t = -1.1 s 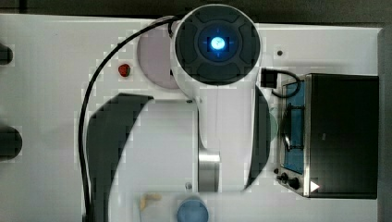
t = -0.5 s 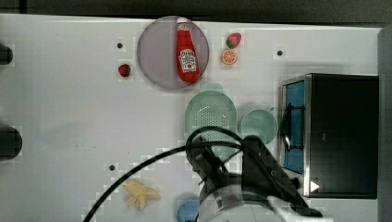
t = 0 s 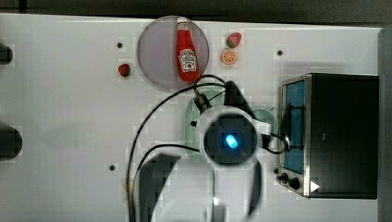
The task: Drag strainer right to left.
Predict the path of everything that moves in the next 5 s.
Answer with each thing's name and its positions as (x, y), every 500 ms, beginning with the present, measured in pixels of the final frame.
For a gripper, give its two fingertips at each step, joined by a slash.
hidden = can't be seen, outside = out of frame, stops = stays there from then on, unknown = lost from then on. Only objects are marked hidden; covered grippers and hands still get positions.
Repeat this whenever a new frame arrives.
green oval strainer: (211, 127) (211, 127) (207, 127) (192, 127) (187, 130) (178, 135) (169, 136) (156, 138) (141, 138) (120, 136) (97, 135)
gripper: (221, 138)/(203, 109) (204, 155)/(198, 130) (190, 143)/(188, 119) (184, 143)/(181, 119) (180, 142)/(177, 118) (167, 148)/(163, 124) (151, 148)/(150, 123) (133, 149)/(134, 124) (120, 151)/(121, 125) (98, 145)/(99, 119) (79, 150)/(79, 125)

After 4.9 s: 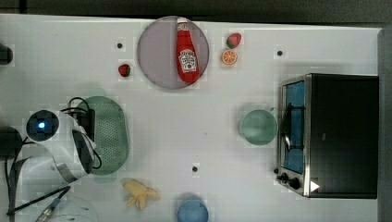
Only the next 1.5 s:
green oval strainer: (102, 135) (84, 135) (76, 134) (76, 134)
gripper: (83, 149)/(83, 124) (59, 148)/(59, 122) (60, 147)/(59, 121) (93, 147)/(86, 120)

